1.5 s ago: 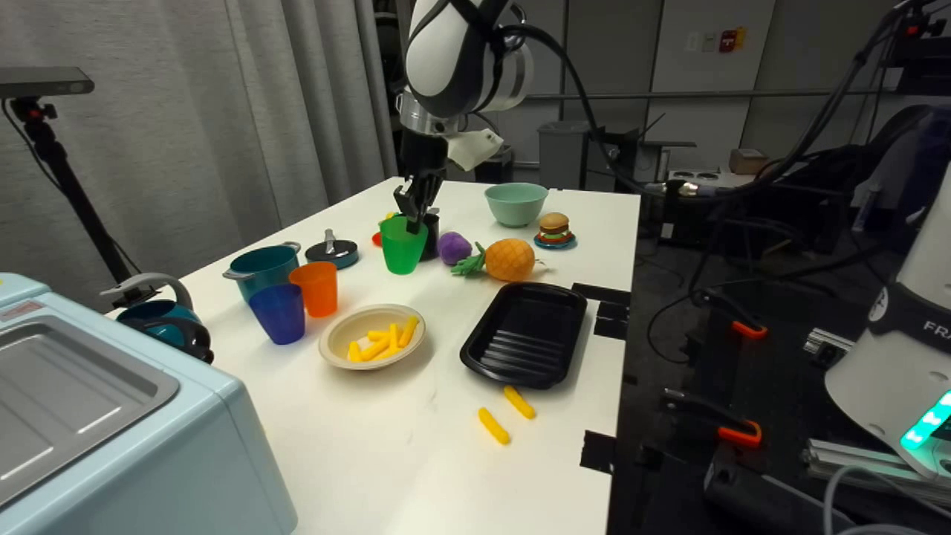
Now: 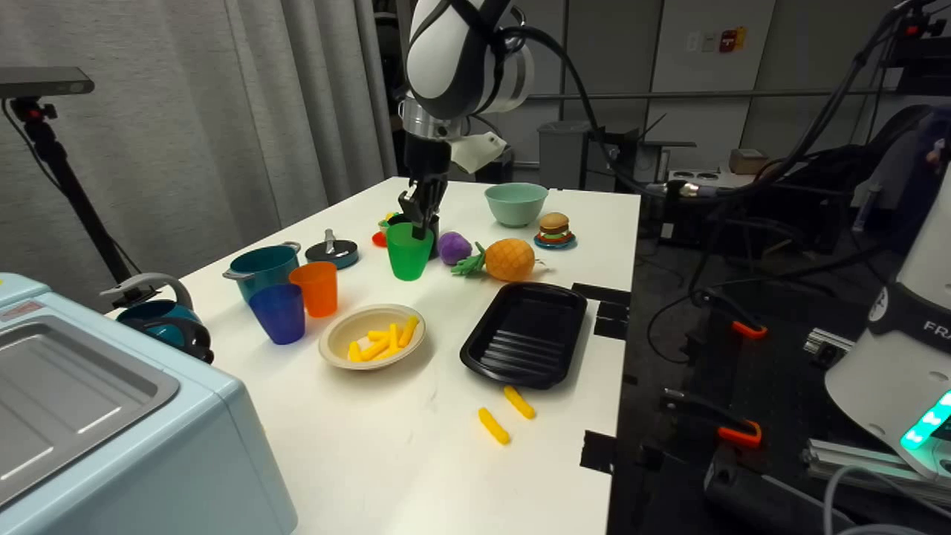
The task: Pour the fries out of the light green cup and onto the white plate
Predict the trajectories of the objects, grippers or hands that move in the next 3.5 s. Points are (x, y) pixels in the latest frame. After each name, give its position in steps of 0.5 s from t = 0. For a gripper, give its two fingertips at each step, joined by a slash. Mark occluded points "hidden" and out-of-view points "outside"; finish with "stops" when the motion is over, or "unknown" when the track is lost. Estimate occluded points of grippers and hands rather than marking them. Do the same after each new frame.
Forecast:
light green cup: (409, 250) (414, 253) (423, 263) (434, 278) (439, 296) (442, 303) stops
gripper: (419, 236)/(418, 237) (424, 238)/(423, 239) (434, 242)/(433, 243) (446, 272)/(445, 273) (451, 283)/(450, 284) (460, 281)/(447, 296) (466, 253)/(440, 279) (464, 201)/(437, 225)

